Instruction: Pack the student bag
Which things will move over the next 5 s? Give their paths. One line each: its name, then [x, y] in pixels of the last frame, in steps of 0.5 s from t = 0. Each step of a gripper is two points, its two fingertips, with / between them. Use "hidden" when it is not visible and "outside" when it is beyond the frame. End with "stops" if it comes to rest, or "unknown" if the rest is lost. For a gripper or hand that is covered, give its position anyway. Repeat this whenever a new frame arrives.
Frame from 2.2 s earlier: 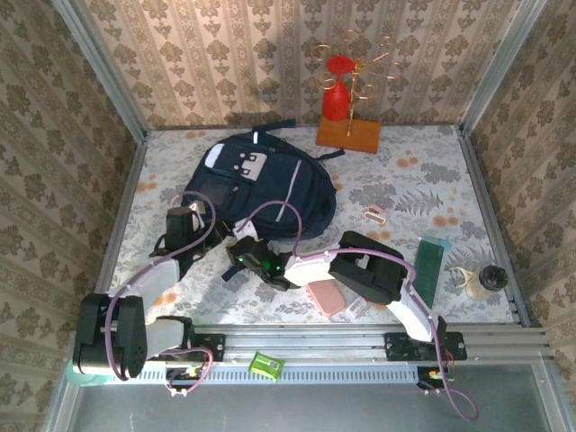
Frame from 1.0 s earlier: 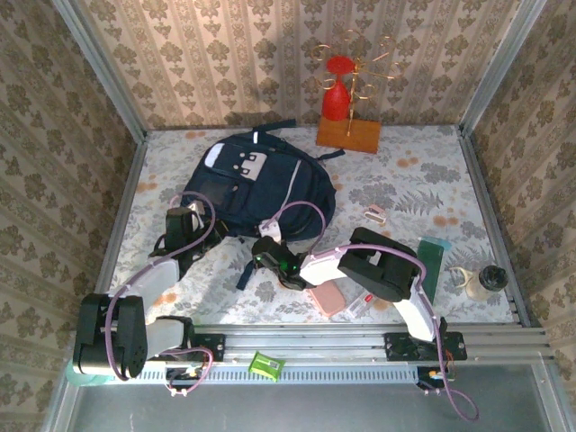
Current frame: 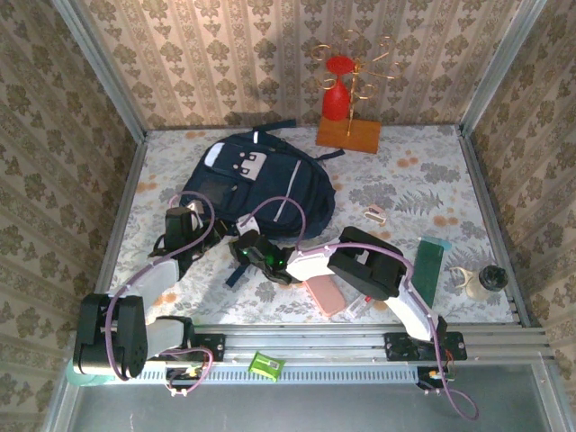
navy blue backpack: [261, 186] [262, 186] [263, 186] [260, 187] [256, 188] [256, 190] [256, 190] [257, 192] [257, 193] [254, 194] [251, 197]
left gripper: [221, 221]/[227, 229] [223, 222]/[229, 229] [226, 223]/[231, 230] [220, 223]/[225, 230] [213, 223]/[219, 230] [231, 218]/[236, 230] [265, 232]/[274, 241] [277, 229]/[282, 237] [275, 226]/[279, 232] [271, 226]/[275, 234] [281, 228]/[287, 244]
right gripper: [229, 242]/[235, 256] [239, 239]/[241, 252] [246, 239]/[247, 254] [268, 241]/[268, 256] [290, 243]/[290, 258] [287, 240]/[293, 260] [293, 230]/[297, 241] [294, 231]/[298, 241] [302, 226]/[305, 236] [305, 225]/[308, 235] [294, 231]/[299, 242]

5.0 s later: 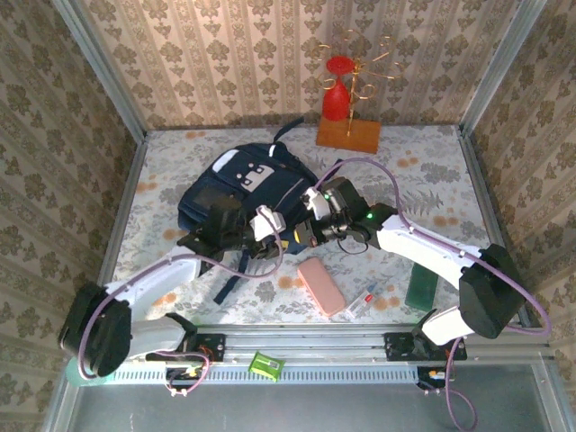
navy blue backpack: [251, 197] [248, 196] [245, 197] [243, 204] [243, 206] [242, 208] [241, 212] [239, 213] [236, 213] stops
left gripper: [281, 228]/[287, 244] [272, 227]/[277, 236] [267, 223]/[272, 234] [273, 222]/[283, 241] [270, 230]/[275, 236] [264, 219]/[272, 232] [275, 214]/[285, 233] [275, 227]/[280, 233] [263, 234]/[269, 241] [265, 235]/[272, 244] [270, 235]/[278, 246]
right gripper: [294, 231]/[299, 242] [300, 224]/[303, 235] [300, 222]/[304, 232] [289, 232]/[293, 242] [294, 226]/[298, 237] [297, 219]/[301, 229] [293, 222]/[297, 233] [293, 221]/[297, 232] [292, 218]/[296, 229] [288, 218]/[291, 230] [285, 220]/[288, 232]

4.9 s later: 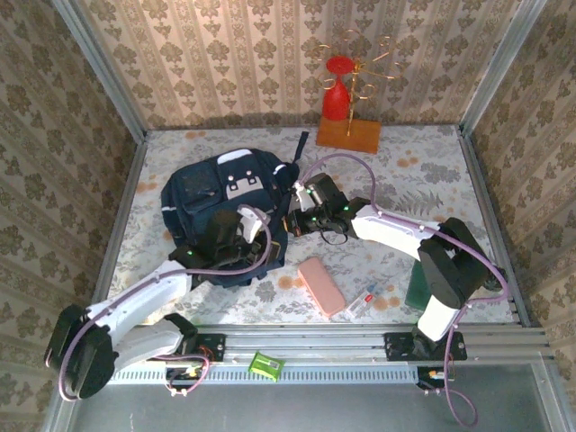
navy blue backpack: [230, 214] [235, 217] [239, 219] [239, 219] [240, 218] [242, 218] [250, 218] [258, 219] stops
left gripper: [270, 235]/[278, 247] [271, 237]/[277, 246] [270, 239]/[275, 246] [264, 239]/[270, 245] [259, 239]/[266, 245] [254, 237]/[262, 243] [252, 229]/[259, 235] [249, 220]/[256, 227] [236, 221]/[242, 226] [233, 227]/[238, 235] [253, 225]/[258, 232]
right gripper: [284, 220]/[287, 231] [289, 223]/[293, 235] [294, 224]/[297, 236] [297, 215]/[300, 227] [299, 207]/[302, 218] [302, 202]/[305, 213] [306, 213]/[308, 224] [310, 223]/[312, 235] [302, 232]/[304, 243] [312, 227]/[314, 239] [309, 226]/[312, 237]

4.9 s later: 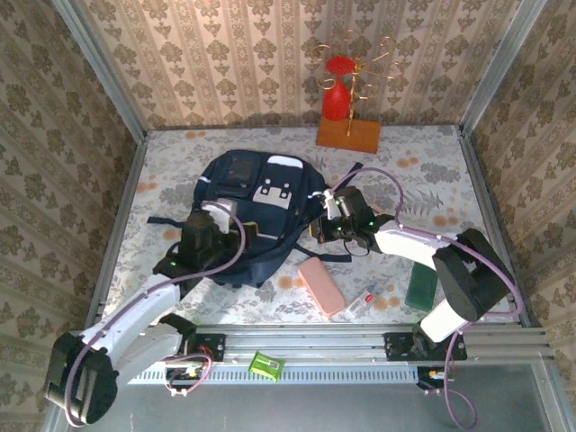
navy blue backpack: [256, 216] [255, 216] [253, 215] [252, 212] [253, 208] stops
left gripper: [251, 223]/[256, 229] [263, 232]/[266, 240] [275, 240]/[276, 251] [276, 239]/[278, 249] [270, 231]/[275, 241] [264, 224]/[272, 232] [261, 224]/[270, 232] [259, 230]/[267, 236] [262, 234]/[268, 241] [275, 232]/[276, 243] [276, 232]/[277, 242]
right gripper: [310, 226]/[312, 237] [308, 226]/[310, 237] [306, 225]/[308, 237] [306, 225]/[307, 236] [308, 224]/[308, 236] [311, 223]/[308, 235] [305, 225]/[303, 236] [293, 227]/[293, 239] [286, 229]/[286, 240] [291, 230]/[290, 241] [293, 231]/[291, 242]

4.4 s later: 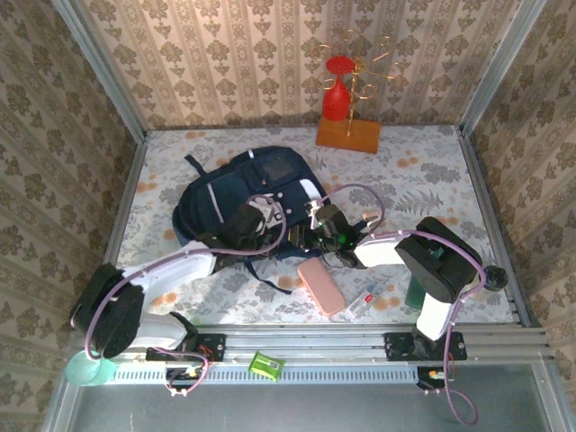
navy blue backpack: [252, 204] [253, 204] [254, 204] [255, 203] [255, 203] [255, 203] [255, 201] [257, 198] [258, 198] [259, 197] [267, 196]
left gripper: [275, 232]/[276, 243] [276, 232]/[277, 242] [277, 232]/[277, 242] [277, 230]/[277, 240] [275, 229]/[275, 238] [271, 228]/[273, 237] [260, 230]/[262, 239] [247, 234]/[248, 243] [251, 234]/[252, 243] stops
right gripper: [291, 229]/[290, 241] [292, 231]/[291, 242] [294, 232]/[293, 243] [295, 232]/[293, 243] [294, 231]/[292, 242] [295, 231]/[293, 242] [299, 228]/[297, 238] [309, 218]/[306, 229] [302, 219]/[299, 230] [294, 221]/[292, 232] [312, 209]/[310, 220]

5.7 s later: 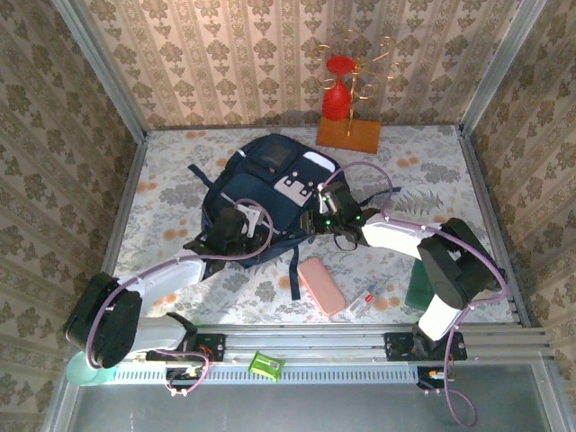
navy blue backpack: [272, 198] [271, 200] [267, 201] [266, 201] [266, 201] [266, 201] [271, 201] [277, 202] [281, 202] [285, 202] [288, 201]
left gripper: [267, 238]/[267, 247] [258, 250]/[256, 260] [252, 249]/[250, 259] [250, 248]/[249, 258] [250, 248]/[249, 258] [250, 248]/[249, 258] [250, 243]/[250, 253] [250, 238]/[250, 247] [253, 234]/[254, 243] [257, 230]/[258, 239] [258, 226]/[260, 235]
right gripper: [301, 217]/[302, 229] [295, 233]/[295, 245] [282, 243]/[284, 255] [276, 245]/[278, 257] [272, 246]/[276, 258] [274, 246]/[278, 258] [285, 242]/[289, 254] [296, 239]/[301, 249] [294, 238]/[299, 248] [292, 238]/[297, 248] [283, 241]/[289, 250]

